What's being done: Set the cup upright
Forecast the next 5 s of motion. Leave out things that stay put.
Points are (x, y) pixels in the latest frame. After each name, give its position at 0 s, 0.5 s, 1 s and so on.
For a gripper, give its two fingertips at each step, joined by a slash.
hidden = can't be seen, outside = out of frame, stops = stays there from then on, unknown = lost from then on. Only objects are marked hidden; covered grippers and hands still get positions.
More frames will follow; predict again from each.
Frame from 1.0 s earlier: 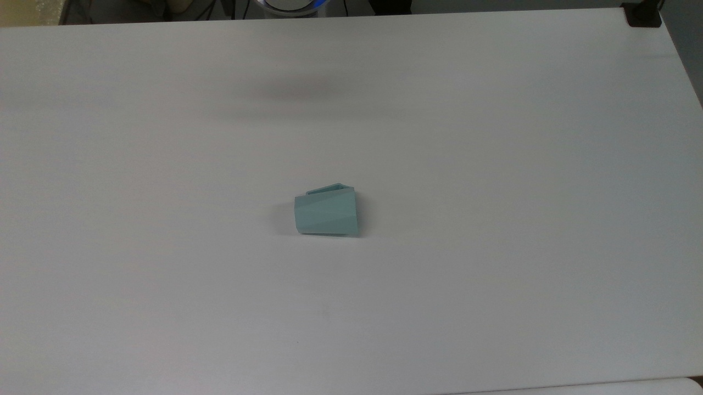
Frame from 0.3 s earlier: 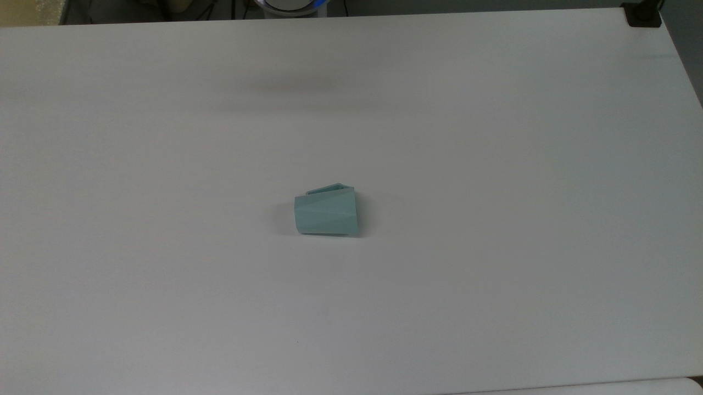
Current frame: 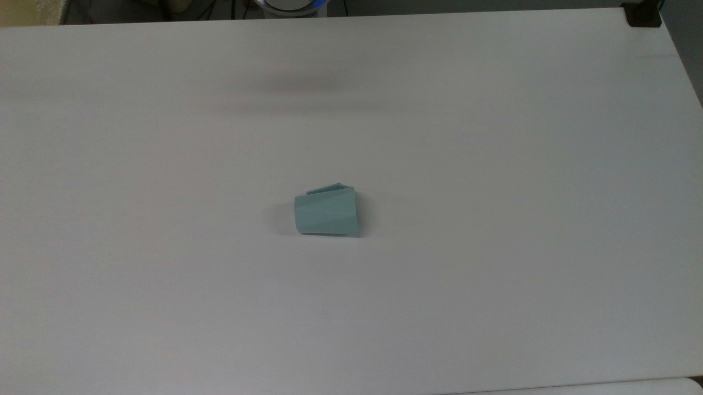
teal faceted cup: (327, 212) (327, 212) (327, 212) (327, 212) (327, 212) (327, 212) (327, 212) (327, 213) (325, 212) (331, 210) (340, 204)
black two-finger gripper: outside outside (275, 104)/(336, 131) (333, 152)/(378, 176) (338, 173)/(378, 192) (331, 188)/(369, 206) (324, 201)/(358, 216) (321, 208)/(342, 218) (318, 210)/(329, 216) (320, 205)/(328, 210) (324, 196)/(332, 201)

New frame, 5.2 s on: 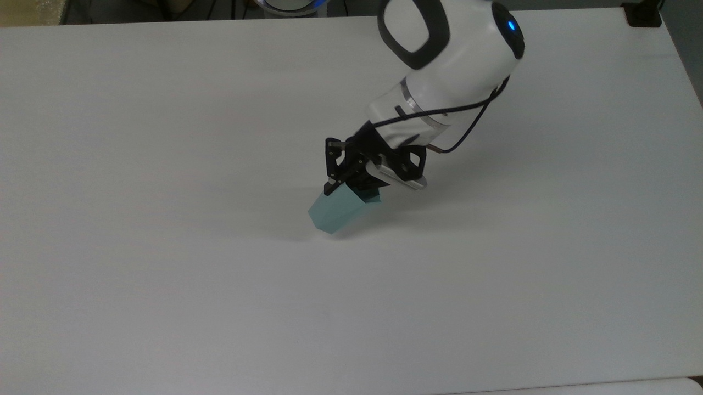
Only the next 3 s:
teal faceted cup: (343, 202) (346, 160) (332, 149) (326, 155) (324, 161) stops
black two-finger gripper: (326, 193)/(334, 198) (323, 157)/(331, 159) (306, 150)/(315, 148) (302, 156)/(310, 154) (301, 160)/(309, 157) (278, 137)/(319, 144) (212, 87)/(273, 97)

